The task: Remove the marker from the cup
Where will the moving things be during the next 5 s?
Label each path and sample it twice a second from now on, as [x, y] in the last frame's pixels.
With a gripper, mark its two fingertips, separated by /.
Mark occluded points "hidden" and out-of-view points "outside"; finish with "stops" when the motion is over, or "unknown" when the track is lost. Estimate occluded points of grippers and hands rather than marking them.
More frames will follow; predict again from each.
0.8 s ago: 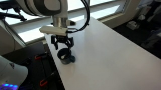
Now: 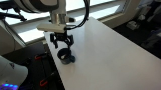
white marker with red cap: [65, 56] [65, 56] [65, 56] [65, 56] [65, 56] [65, 56] [67, 54] [75, 48] [82, 41] [90, 40] [94, 53]
dark blue mug: [66, 56] [66, 56] [66, 56] [66, 56] [66, 56] [66, 57] [67, 56] [68, 56] [68, 55] stops
gripper: [69, 50]/[58, 48] [70, 49]/[59, 47] [68, 51]/[61, 50] [68, 54]/[59, 52] [66, 57]/[60, 55] [65, 58]/[62, 57] [66, 56]/[64, 56] [68, 52]/[65, 51] [72, 39]/[69, 39] [91, 41]/[88, 40] [92, 58]/[90, 57]

